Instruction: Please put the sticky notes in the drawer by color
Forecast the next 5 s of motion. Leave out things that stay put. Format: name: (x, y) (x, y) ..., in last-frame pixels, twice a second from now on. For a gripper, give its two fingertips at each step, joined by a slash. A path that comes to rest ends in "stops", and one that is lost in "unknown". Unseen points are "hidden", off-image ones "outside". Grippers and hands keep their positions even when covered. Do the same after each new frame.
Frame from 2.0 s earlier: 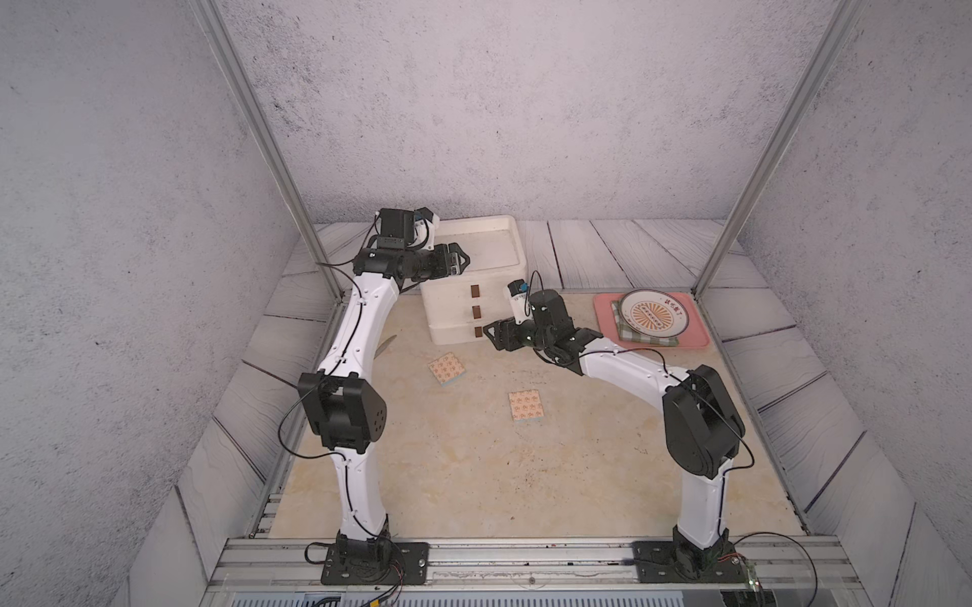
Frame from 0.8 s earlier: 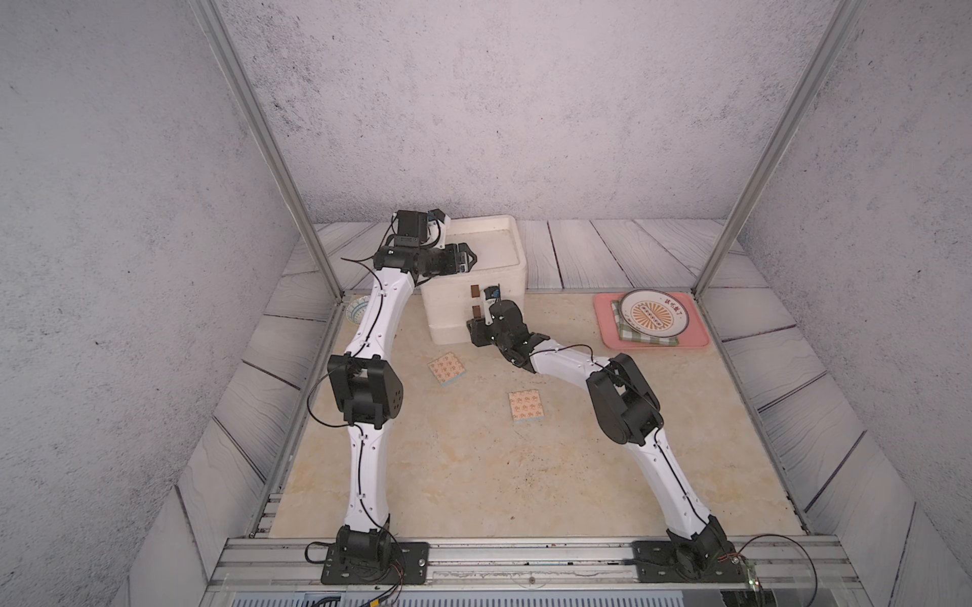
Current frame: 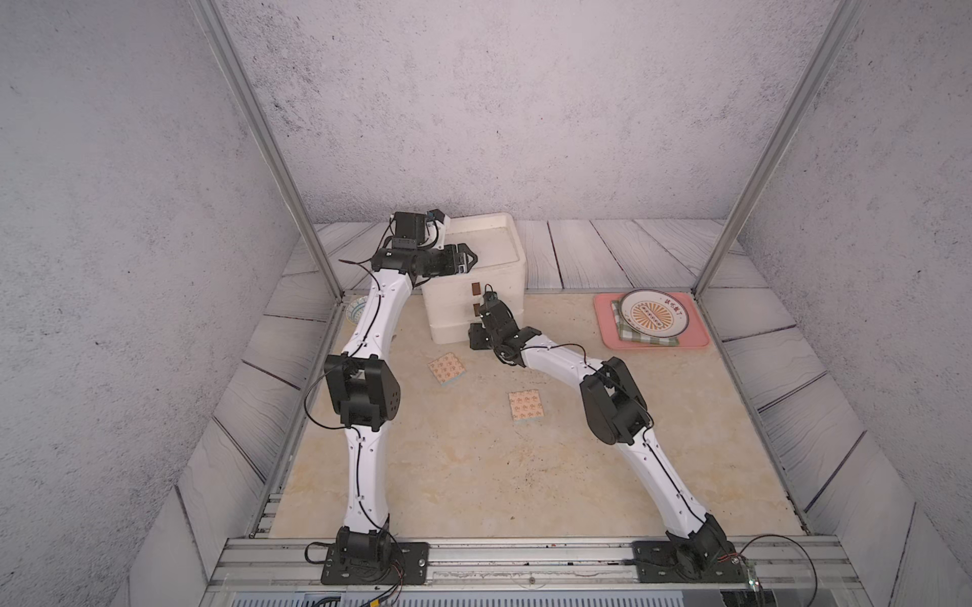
robot's right gripper: (468, 332)/(484, 331) (469, 334)/(485, 336) (467, 338)/(478, 340) (469, 337)/(470, 337) (489, 338)/(496, 339) (465, 322)/(474, 323) (472, 326)/(483, 329) (464, 325)/(472, 328) (471, 330)/(472, 330) (485, 343)/(490, 344) (466, 323)/(477, 327)

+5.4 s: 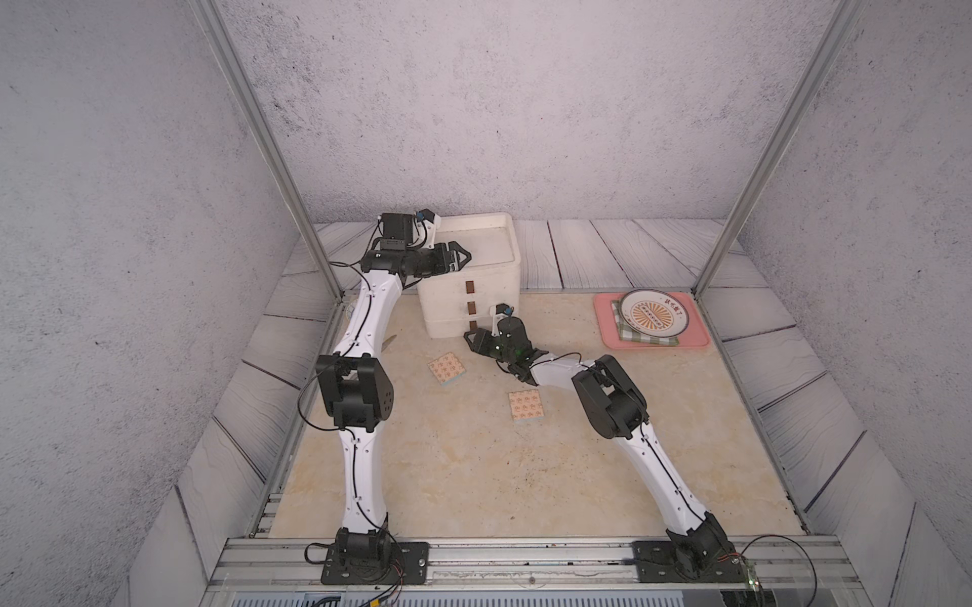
white three-drawer cabinet: (466, 275) (466, 275) (466, 275) (466, 275) (466, 275) (466, 275) (466, 275) (468, 275) (473, 277) (482, 279) (491, 281)
white drawer with brown tab: (471, 325) (471, 325) (471, 325) (471, 325) (471, 325) (471, 325) (471, 325) (474, 325) (479, 327) (491, 329) (501, 329)
robot's left gripper: (449, 263)/(470, 257) (449, 263)/(470, 257) (449, 262)/(470, 257) (449, 262)/(470, 257) (447, 263)/(469, 257) (368, 265)/(399, 248) (397, 321)/(417, 302) (406, 310)/(425, 292) (411, 327)/(431, 308) (412, 331)/(433, 312) (403, 291)/(425, 273)
robot's right gripper: (464, 333)/(475, 337) (465, 333)/(472, 335) (468, 326)/(474, 329) (473, 325)/(474, 326) (496, 328)/(497, 329) (542, 299)/(549, 309) (526, 280)/(532, 292) (515, 285)/(521, 298) (518, 298)/(524, 309) (521, 316)/(527, 327) (530, 324)/(538, 333)

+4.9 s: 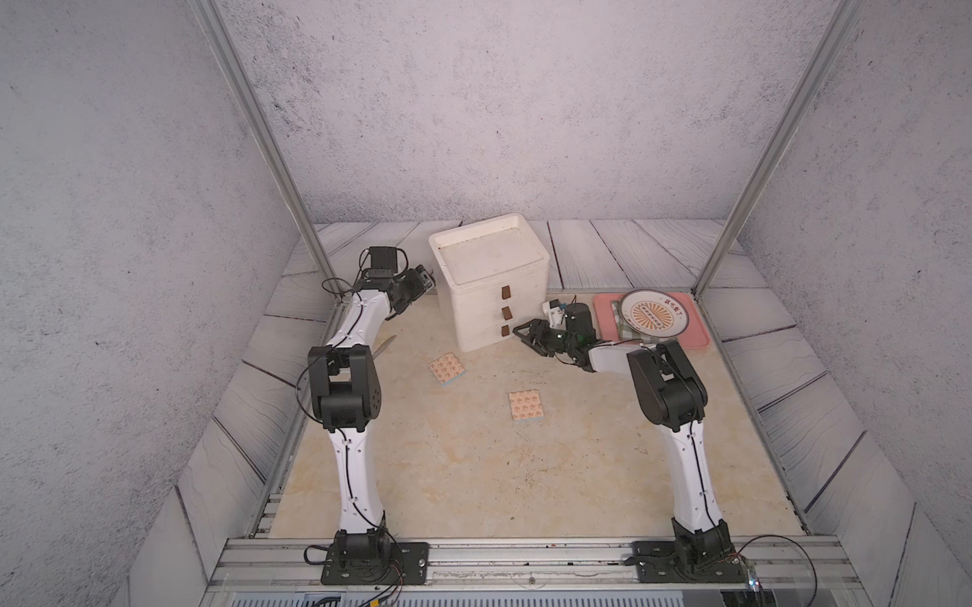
white three-drawer cabinet: (491, 281) (489, 281) (488, 281) (490, 283) (495, 285) (509, 285) (509, 285) (513, 285) (519, 285) (520, 286) (527, 303)
white drawer with brown tab: (501, 329) (499, 329) (498, 329) (496, 333) (496, 337) (512, 337) (512, 337) (515, 337) (519, 337) (520, 337) (529, 357)
robot's left gripper: (410, 298)/(433, 280) (408, 296)/(425, 277) (422, 301)/(435, 282) (432, 305)/(445, 286) (433, 320)/(447, 299) (431, 301)/(449, 282) (432, 286)/(444, 270) (453, 288)/(463, 273) (459, 285)/(469, 270) (461, 286)/(471, 272) (464, 299)/(474, 284)
robot's right gripper: (513, 330)/(521, 339) (542, 278)/(550, 287) (530, 284)/(536, 293) (534, 302)/(540, 310) (539, 327)/(547, 334) (540, 318)/(550, 325) (564, 311)/(574, 319) (574, 310)/(583, 318) (565, 270)/(572, 279) (553, 286)/(560, 295) (559, 307)/(566, 315)

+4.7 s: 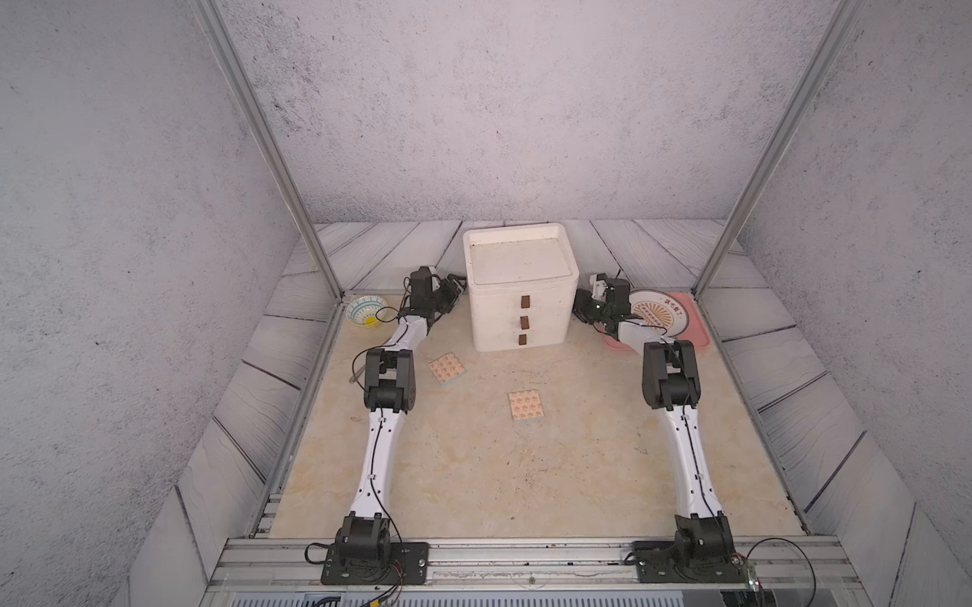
white three-drawer cabinet: (521, 287) (532, 314) (521, 385) (521, 385) (521, 385) (518, 381) (513, 378) (508, 374) stops
white drawer with brown tab: (521, 338) (535, 369) (536, 443) (536, 443) (536, 443) (535, 439) (533, 436) (529, 432) (534, 438) (539, 445) (527, 452)
pink patterned sticky note pad: (525, 405) (525, 405) (548, 472) (548, 472) (548, 472) (548, 472) (547, 472) (547, 472) (549, 474) (550, 475) hidden
robot's left gripper: (463, 293)/(472, 279) (467, 306)/(478, 290) (487, 307)/(504, 296) (459, 254)/(485, 250) (488, 348)/(517, 351) (493, 347)/(525, 353) (493, 334)/(526, 341) (487, 330)/(520, 335) (488, 325)/(520, 331) (498, 317)/(529, 322) (482, 327)/(516, 332)
robot's right gripper: (554, 297)/(562, 305) (564, 316)/(573, 324) (547, 341)/(558, 347) (602, 362)/(621, 367) (588, 457)/(607, 458) (549, 465)/(567, 458) (537, 447)/(549, 441) (530, 439)/(532, 439) (540, 444)/(542, 444) (556, 469)/(558, 469) (533, 479)/(535, 478)

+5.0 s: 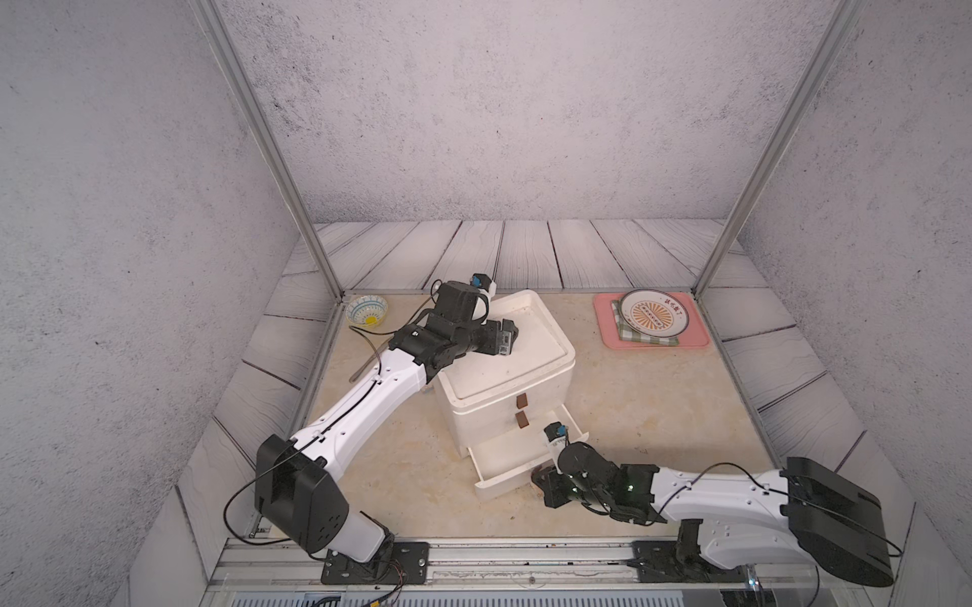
white three-drawer cabinet: (503, 372) (460, 363) (442, 348) (444, 345) (447, 343) (496, 329) (510, 327) stops
white drawer with brown tab: (527, 452) (469, 442) (463, 425) (472, 419) (480, 413) (504, 400) (514, 399) stops
robot's left gripper: (482, 327)/(516, 332) (402, 354)/(439, 347) (382, 335)/(416, 319) (334, 359)/(368, 336) (361, 376)/(385, 356) (422, 337)/(445, 322) (427, 318)/(457, 306) (406, 357)/(439, 346) (410, 399)/(441, 387) stops
robot's right gripper: (533, 479)/(535, 478) (482, 462)/(483, 462) (484, 443)/(485, 442) (503, 439)/(504, 438) (504, 440)/(506, 440) (509, 430)/(511, 429) (519, 435)/(521, 435) (534, 448)/(559, 440) (539, 494)/(569, 475) stops

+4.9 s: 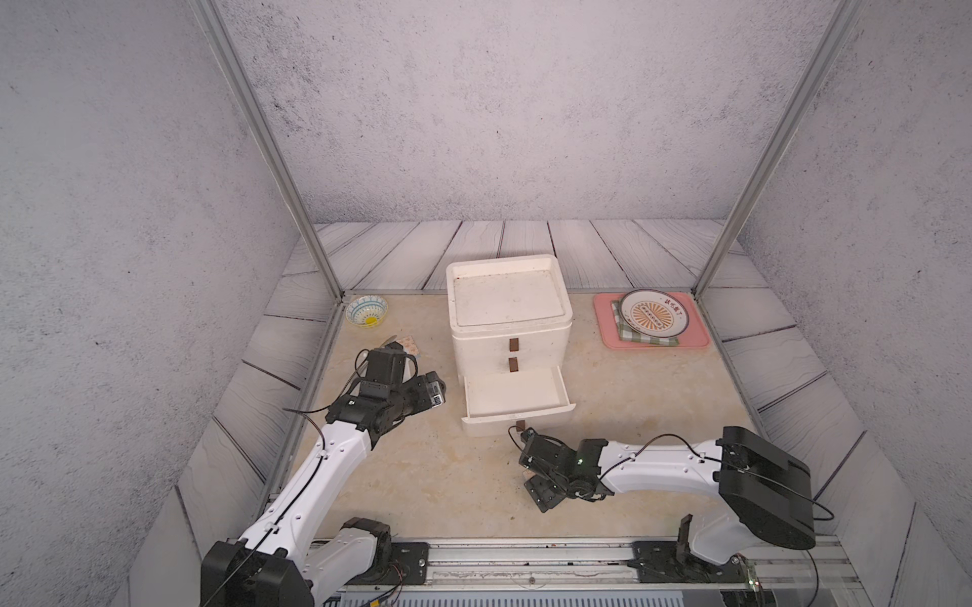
pink patterned sticky note pad: hidden (530, 434) (527, 395) hidden (528, 398) stops
robot's left gripper: (413, 398)/(443, 386) (413, 398)/(444, 386) (403, 396)/(434, 382) (376, 388)/(407, 369) (384, 346)/(416, 334) (387, 357)/(420, 346) (390, 360)/(417, 351) (391, 353)/(419, 342) (400, 332)/(436, 325) (459, 375)/(492, 372) (485, 367)/(523, 366)
robot's right gripper: (534, 493)/(560, 472) (520, 447)/(550, 426) (510, 392)/(543, 376) (520, 406)/(553, 390) (543, 445)/(574, 428) (543, 446)/(573, 431) (543, 446)/(573, 431) (545, 448)/(576, 433) (547, 446)/(578, 431) (550, 445)/(582, 431) (555, 447)/(587, 434)

